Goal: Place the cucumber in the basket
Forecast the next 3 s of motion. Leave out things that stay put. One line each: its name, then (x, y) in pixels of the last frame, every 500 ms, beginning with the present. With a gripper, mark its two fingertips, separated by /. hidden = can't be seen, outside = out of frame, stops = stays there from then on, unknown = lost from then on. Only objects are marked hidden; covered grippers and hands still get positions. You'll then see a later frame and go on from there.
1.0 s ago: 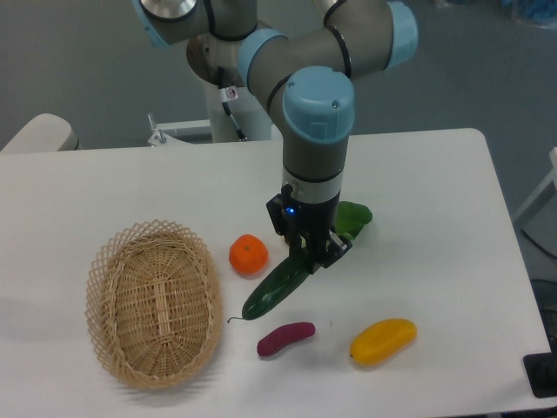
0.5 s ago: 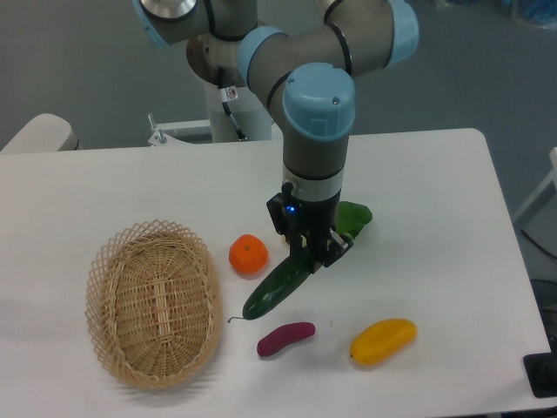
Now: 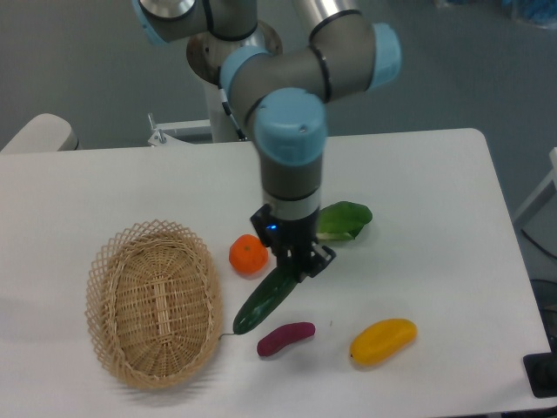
dark green cucumber: (266, 298) (219, 308) (175, 297) (153, 293) (158, 298) stops
gripper: (306, 278)/(292, 268) (247, 278)/(230, 273) (188, 259)/(170, 257) (170, 265)/(152, 261) (188, 270)/(145, 260) (234, 303)/(188, 288) (305, 293)/(263, 265)

